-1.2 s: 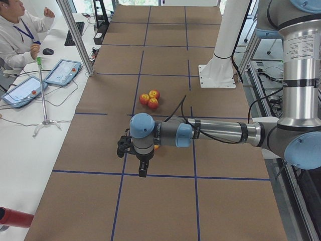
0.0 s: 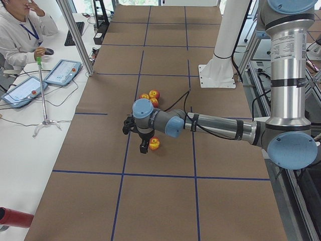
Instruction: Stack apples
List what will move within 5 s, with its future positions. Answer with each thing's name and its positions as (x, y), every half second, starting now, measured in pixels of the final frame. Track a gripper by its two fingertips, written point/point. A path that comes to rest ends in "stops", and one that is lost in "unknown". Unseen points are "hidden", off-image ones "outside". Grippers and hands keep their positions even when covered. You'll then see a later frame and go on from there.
red-yellow apple: (154, 144) (154, 144) (154, 144) (154, 144) (152, 127) (152, 111) (154, 97) (154, 92) (153, 92) (151, 93) (150, 93)
black robot gripper: (143, 153)/(145, 146) (146, 152)/(148, 145) (149, 151)/(150, 143) (151, 150)/(153, 142) (150, 133)/(152, 126) (150, 116)/(151, 109) (153, 102)/(154, 96) (153, 96)/(154, 90) (152, 96)/(153, 90) stops

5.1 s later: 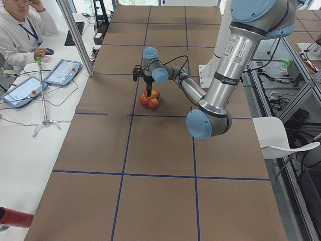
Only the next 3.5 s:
black robot gripper: (149, 96)/(150, 90) (140, 106)/(142, 100) (132, 116)/(134, 110) (130, 131)/(133, 125) (136, 151)/(138, 144) (141, 171)/(143, 164) (143, 175)/(144, 168) (143, 174)/(144, 167)

